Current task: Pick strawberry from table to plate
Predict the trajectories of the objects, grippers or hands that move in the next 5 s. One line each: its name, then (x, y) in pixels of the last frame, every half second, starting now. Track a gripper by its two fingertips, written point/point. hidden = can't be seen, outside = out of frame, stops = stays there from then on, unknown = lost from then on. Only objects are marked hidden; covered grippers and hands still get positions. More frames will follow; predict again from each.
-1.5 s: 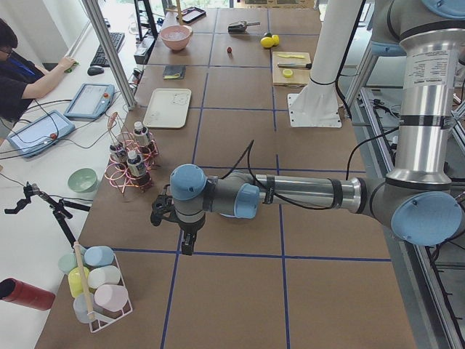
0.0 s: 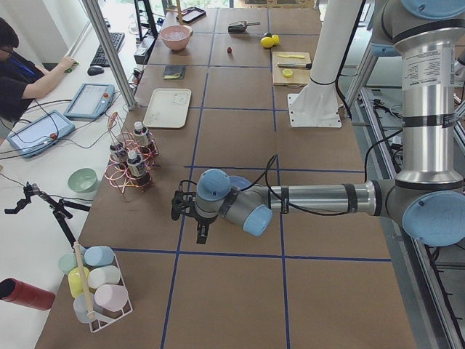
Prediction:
blue plate: (234, 196) (234, 196) (234, 196) (234, 196) (234, 196) (234, 196) (234, 196) (233, 190) (227, 161) (221, 132) (219, 111)
robot's left gripper: (200, 237)/(203, 213) (215, 230)/(215, 208) (221, 227)/(221, 206) (228, 225)/(227, 208) (229, 222)/(229, 211) (230, 220)/(230, 213) (231, 220)/(231, 214) (233, 217)/(233, 216) (239, 194)/(239, 193) (224, 157)/(224, 156) (221, 126)/(221, 125)
robot's right gripper: outside outside outside outside outside outside outside outside outside outside (223, 5)/(224, 1)

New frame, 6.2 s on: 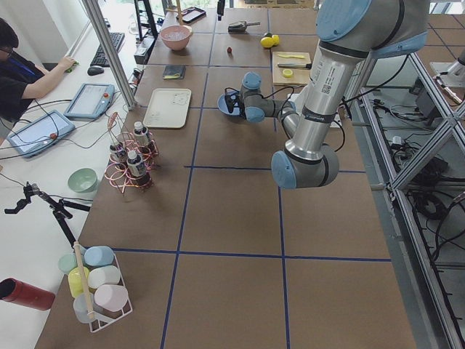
red strawberry: (230, 50) (230, 50) (230, 50) (230, 50) (230, 50) (230, 50) (230, 50) (230, 50) (226, 50) (222, 50) (228, 68)
robot's left gripper: (242, 117)/(241, 116) (239, 120)/(237, 113) (233, 118)/(229, 103) (224, 119)/(220, 103) (222, 119)/(218, 104) (222, 119)/(218, 104) (222, 119)/(218, 104) (222, 119)/(218, 104) (217, 120)/(213, 104) (205, 127)/(205, 112) (190, 143)/(194, 128)
robot's right gripper: (219, 20)/(222, 15) (222, 23)/(224, 18) (228, 32)/(229, 26) (230, 45)/(230, 39) (227, 50)/(227, 43) (227, 51)/(228, 45) (229, 51)/(229, 46) (229, 50)/(229, 48) (226, 46)/(226, 43) (221, 49)/(221, 47) (227, 73)/(227, 71)

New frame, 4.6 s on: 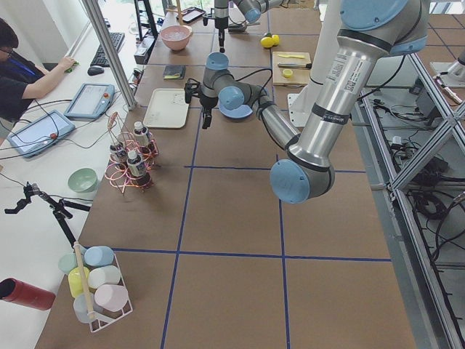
red strawberry: (222, 50) (228, 71) (235, 92) hidden hidden hidden hidden hidden hidden (236, 105) (236, 105)
robot's left gripper: (204, 129)/(204, 114) (188, 145)/(192, 131) (180, 160)/(187, 145) (179, 163)/(186, 147) (179, 164)/(186, 148) (179, 164)/(186, 149) (179, 165)/(186, 150) (175, 172)/(183, 156) (167, 203)/(178, 184) (168, 240)/(179, 218) (188, 263)/(196, 238)
robot's right gripper: (221, 51)/(221, 49) (228, 77)/(228, 74) (235, 96)/(235, 93) (236, 102)/(236, 99) (234, 105)/(234, 102) (235, 106)/(234, 101) (235, 107)/(234, 96) (222, 84)/(221, 75) (210, 49)/(208, 41) (218, 23)/(216, 16) (231, 13)/(230, 8)

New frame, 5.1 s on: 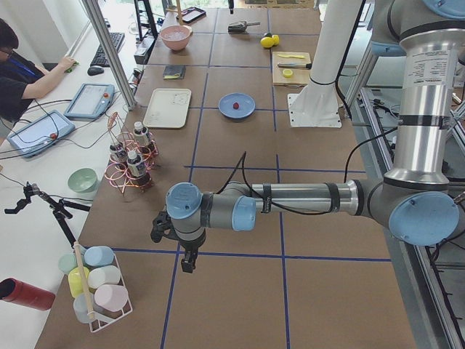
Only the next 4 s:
robot's right gripper: (232, 13)/(230, 8) (231, 6)/(230, 2) (233, 2)/outside stops

